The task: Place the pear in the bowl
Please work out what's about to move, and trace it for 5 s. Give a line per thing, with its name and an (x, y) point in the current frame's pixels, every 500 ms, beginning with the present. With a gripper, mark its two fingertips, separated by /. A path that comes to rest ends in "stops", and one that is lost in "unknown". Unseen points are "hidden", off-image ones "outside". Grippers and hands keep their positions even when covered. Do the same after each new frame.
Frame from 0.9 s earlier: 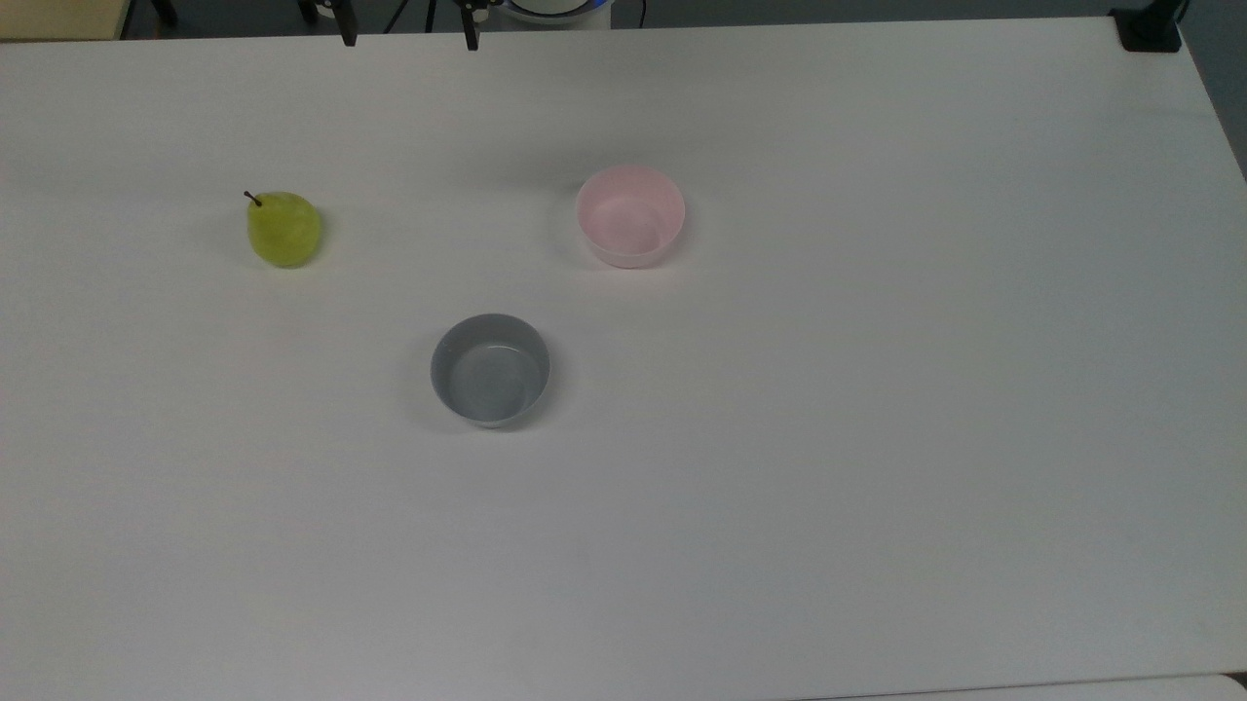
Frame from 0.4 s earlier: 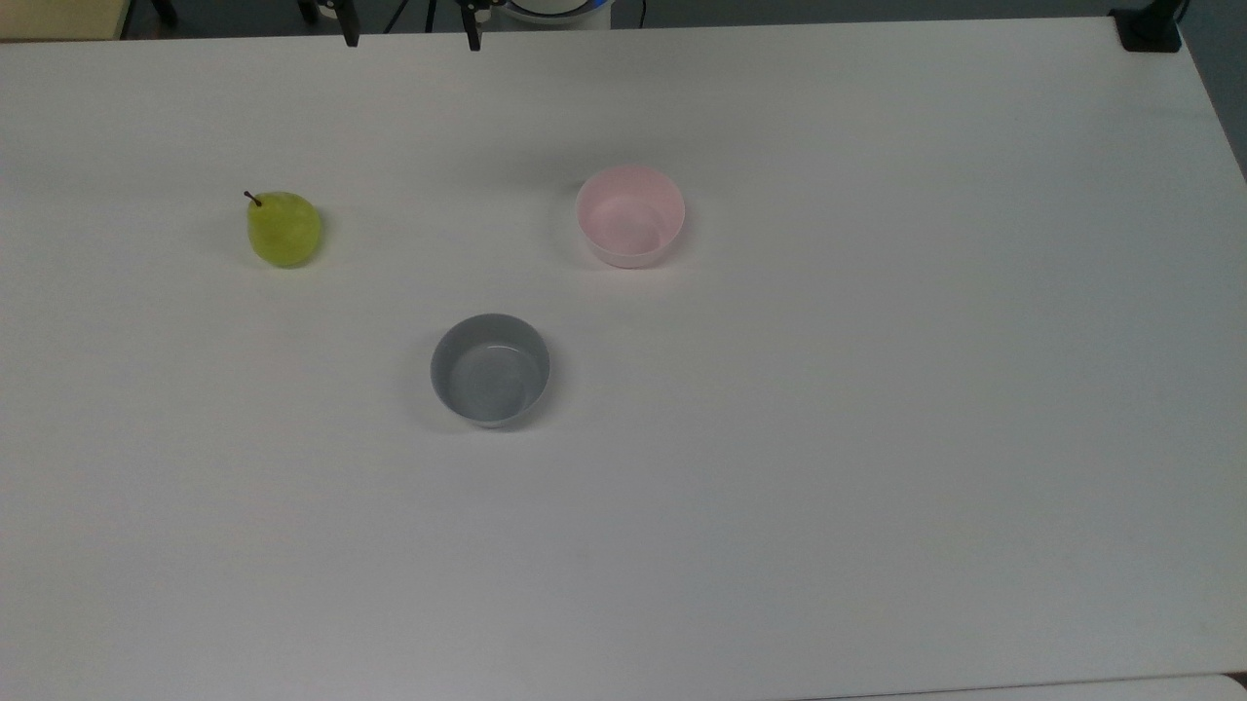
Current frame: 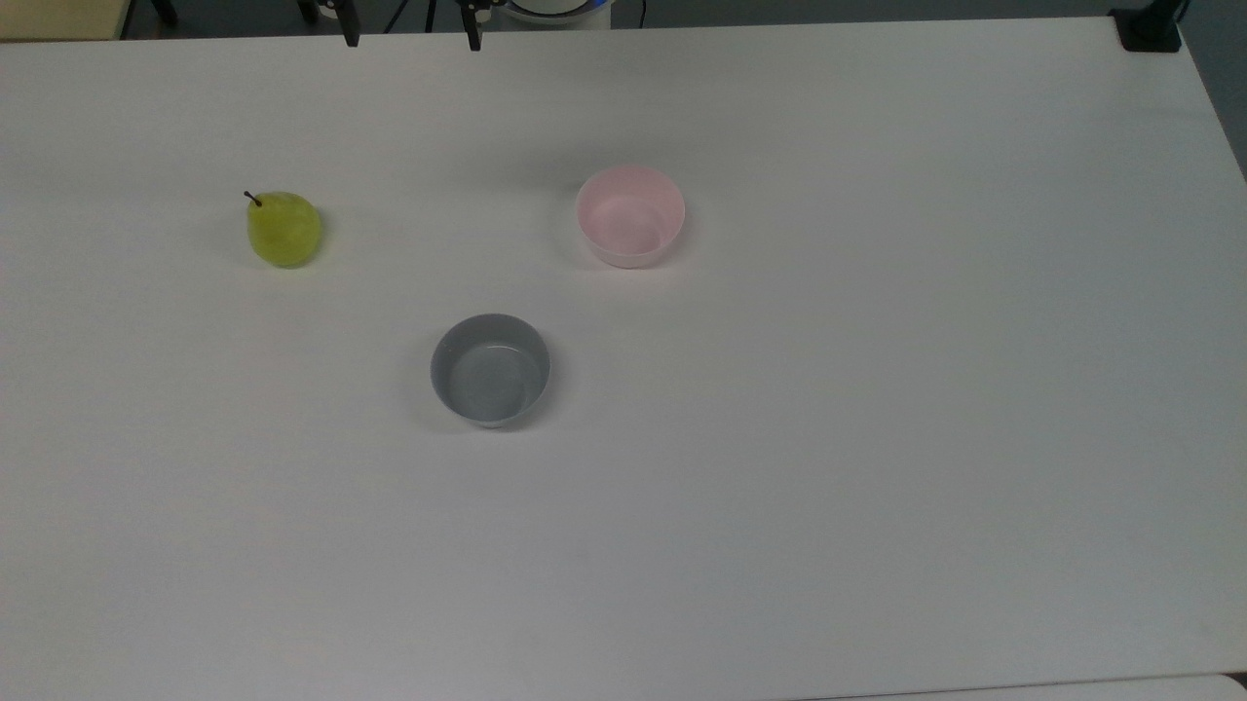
green pear: (284, 230) (284, 230) (284, 230) (284, 230) (284, 230) (284, 230) (290, 230) (290, 230) (357, 192) (455, 152) (566, 138)
black robot gripper: (353, 43)/(475, 47) (347, 46)/(472, 45) (270, 78)/(385, 61) (204, 158)/(310, 150) (218, 187)/(314, 183) (226, 213)/(319, 211) (250, 234)/(312, 234) (251, 234)/(312, 234) (320, 199)/(384, 196) (422, 162)/(490, 156) (534, 147)/(600, 143)

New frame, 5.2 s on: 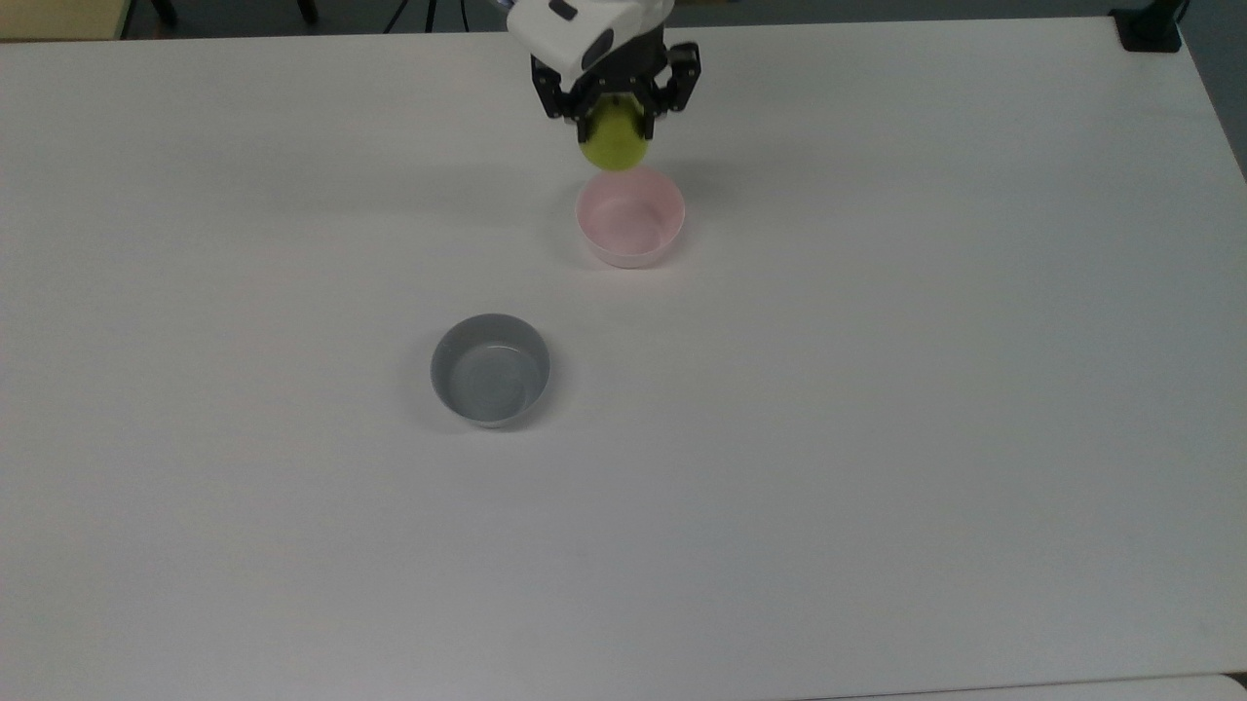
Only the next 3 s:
green pear: (614, 132) (625, 183) (635, 205) (627, 220) stops
black robot gripper: (583, 140)/(647, 138) (594, 189)/(656, 187) (606, 209)/(666, 207) (597, 225)/(658, 226) (586, 222)/(671, 224) (549, 155)/(648, 168) (380, 68)/(495, 87)

